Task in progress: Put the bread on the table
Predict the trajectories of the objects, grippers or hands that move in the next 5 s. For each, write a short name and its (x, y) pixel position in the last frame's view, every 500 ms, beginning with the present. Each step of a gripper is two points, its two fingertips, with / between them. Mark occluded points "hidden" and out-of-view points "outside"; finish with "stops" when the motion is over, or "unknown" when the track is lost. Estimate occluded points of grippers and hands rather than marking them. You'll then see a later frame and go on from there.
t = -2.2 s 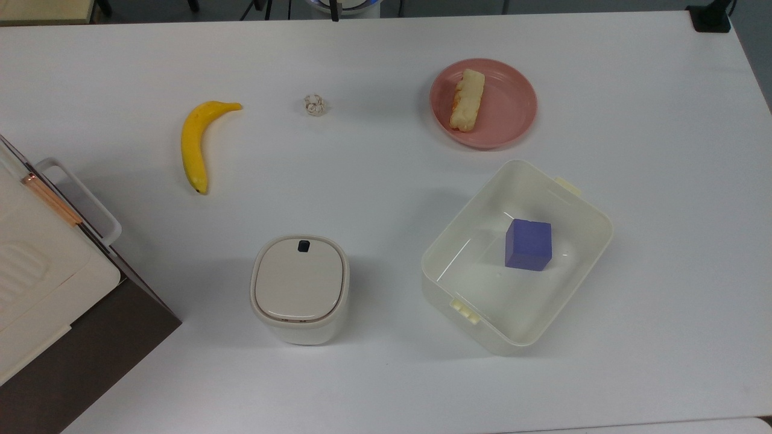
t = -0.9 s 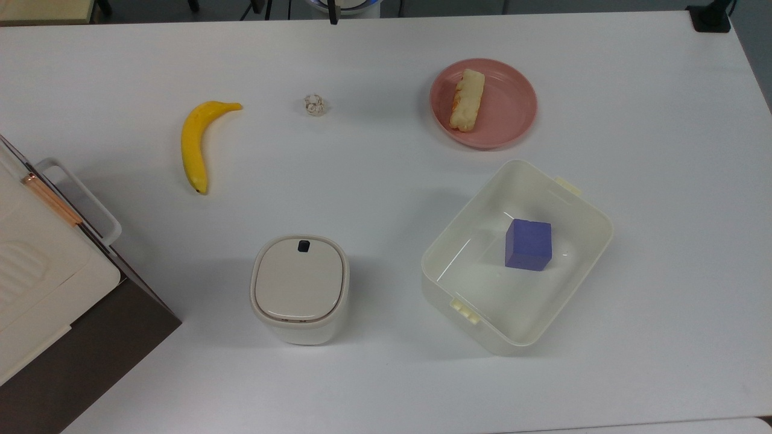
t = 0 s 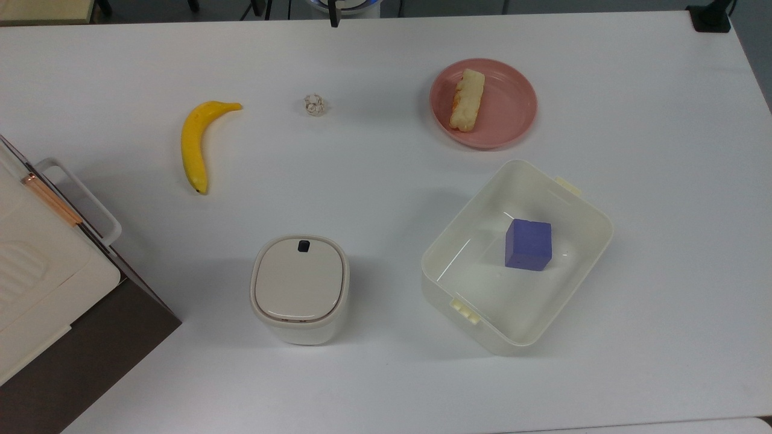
bread roll: (467, 100) (467, 100) (467, 100) (467, 100) (467, 100) (467, 100) (467, 100) (467, 100) (467, 104) (441, 114) (387, 129)
gripper: (265, 14)/(333, 23) (263, 17)/(333, 20) (265, 19)/(335, 20) (339, 39)/(404, 34) (406, 59)/(462, 49) (439, 82)/(488, 73) (446, 95)/(489, 88) (445, 102)/(478, 97) (460, 103)/(469, 102) (447, 107)/(453, 107) (385, 123)/(392, 124)

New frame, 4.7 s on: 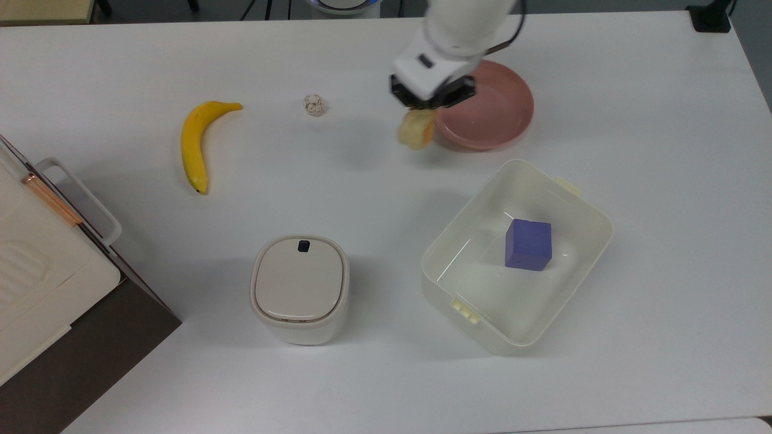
bread roll: (421, 121) (361, 135) (316, 143) (301, 141) stops
gripper: (420, 116)/(426, 116) (364, 129)/(370, 130) (337, 124)/(389, 132) (307, 107)/(366, 118) (242, 35)/(310, 48) outside/(255, 4) outside/(258, 5) outside/(249, 3) outside/(249, 3) outside/(260, 1) outside

